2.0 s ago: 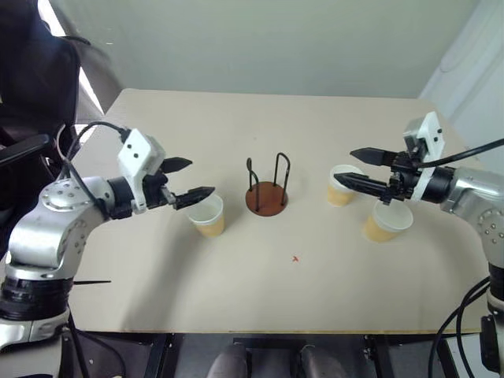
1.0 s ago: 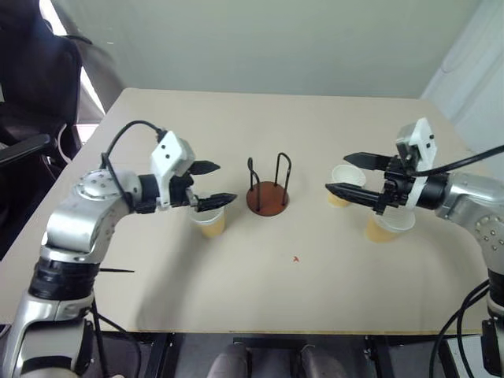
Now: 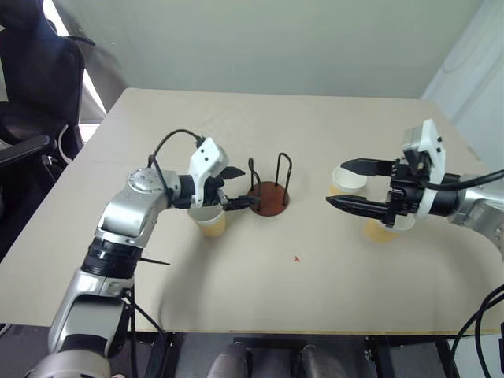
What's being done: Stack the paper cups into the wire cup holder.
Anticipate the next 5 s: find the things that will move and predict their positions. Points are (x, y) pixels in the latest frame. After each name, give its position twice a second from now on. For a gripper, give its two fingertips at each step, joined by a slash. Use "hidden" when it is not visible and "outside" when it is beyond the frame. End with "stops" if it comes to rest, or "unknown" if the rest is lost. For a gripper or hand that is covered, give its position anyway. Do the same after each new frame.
wire cup holder with wooden base: (269, 188) (269, 188) (269, 188) (277, 191) (300, 198) (308, 231) (303, 239) (302, 240) stops
left gripper: (246, 173)/(260, 199) (255, 178)/(266, 195) (266, 183)/(270, 188) (275, 187)/(277, 191) (296, 194)/(298, 198) (306, 227)/(306, 231) (301, 235)/(302, 239) (297, 230)/(300, 266) (277, 219)/(278, 255) (256, 195)/(259, 232) (235, 163)/(243, 200)
right gripper: (340, 165)/(326, 198) (341, 164)/(326, 197) (341, 164)/(325, 196) (350, 169)/(333, 202) (377, 174)/(362, 211) (393, 184)/(383, 228) (394, 189)/(385, 235) (387, 187)/(380, 233) (380, 180)/(371, 226) (372, 170)/(362, 212) (366, 153)/(354, 191)

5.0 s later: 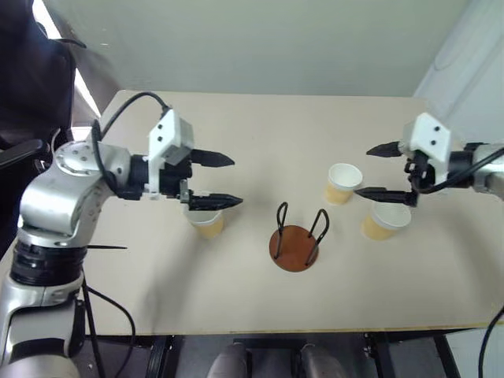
yellow paper cup: (345, 185) (345, 185) (345, 185) (340, 179) (340, 179) (334, 180) (325, 185) (321, 195) (306, 214) (295, 230) (295, 230)
left gripper: (235, 163)/(243, 200) (228, 159)/(238, 195) (228, 158)/(238, 194) (228, 158)/(238, 194) (228, 158)/(239, 194) (234, 165)/(242, 202) (241, 174)/(245, 212) (247, 180)/(248, 219) (249, 181)/(251, 219) (252, 182)/(254, 220) (256, 184)/(257, 224)
right gripper: (366, 153)/(354, 191) (345, 165)/(339, 199) (344, 172)/(341, 200) (339, 183)/(337, 188) (339, 183)/(337, 188) (336, 184)/(334, 192) (332, 190)/(329, 199) (329, 200)/(326, 209) (320, 195)/(322, 227) (323, 172)/(327, 217) (381, 183)/(375, 222)

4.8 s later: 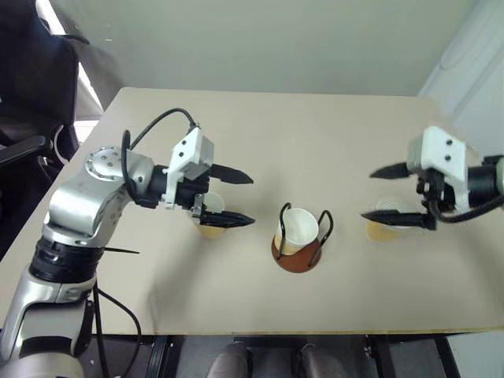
yellow paper cup: (388, 219) (388, 219) (388, 219) (388, 219) (375, 180) (345, 169) (324, 191) (314, 207) (302, 213) (296, 225) (295, 225)
right gripper: (369, 176)/(361, 215) (399, 195)/(395, 232) (387, 209)/(389, 245) (384, 220)/(383, 236) (376, 187)/(371, 199) (349, 182)/(343, 193) (329, 204)/(325, 216) (318, 219)/(317, 230) (304, 224)/(305, 236) (294, 214)/(305, 245) (296, 213)/(306, 243)

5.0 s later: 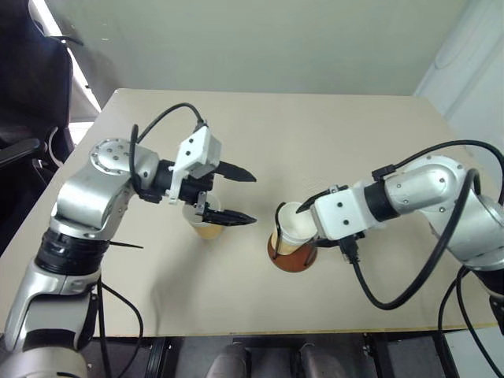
yellow paper cup: (206, 215) (206, 215) (206, 215) (206, 215) (199, 214) (198, 210) (221, 179) (254, 150) (296, 167) (308, 186) (303, 198)
left gripper: (257, 180)/(257, 220) (213, 187)/(212, 226) (204, 194)/(198, 233) (202, 206)/(195, 243) (198, 221)/(197, 240) (200, 220)/(201, 228) (220, 185)/(225, 196) (248, 154)/(256, 168) (288, 169)/(293, 186) (300, 189)/(303, 206) (296, 200)/(297, 216)
right gripper: (296, 213)/(306, 243) (305, 174)/(310, 213) (312, 172)/(315, 213) (315, 168)/(316, 208) (316, 166)/(315, 205) (320, 165)/(317, 203) (330, 175)/(327, 212) (342, 187)/(338, 223) (347, 193)/(342, 227) (351, 193)/(345, 227) (355, 192)/(348, 225)

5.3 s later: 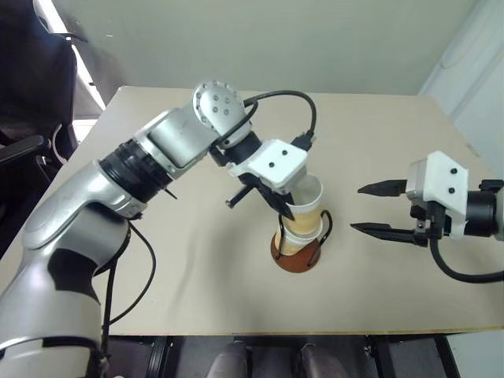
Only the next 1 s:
yellow paper cup: (302, 202) (300, 220) (298, 217)
left gripper: (295, 205)/(295, 220) (316, 204)/(289, 231) (316, 161)/(295, 202)

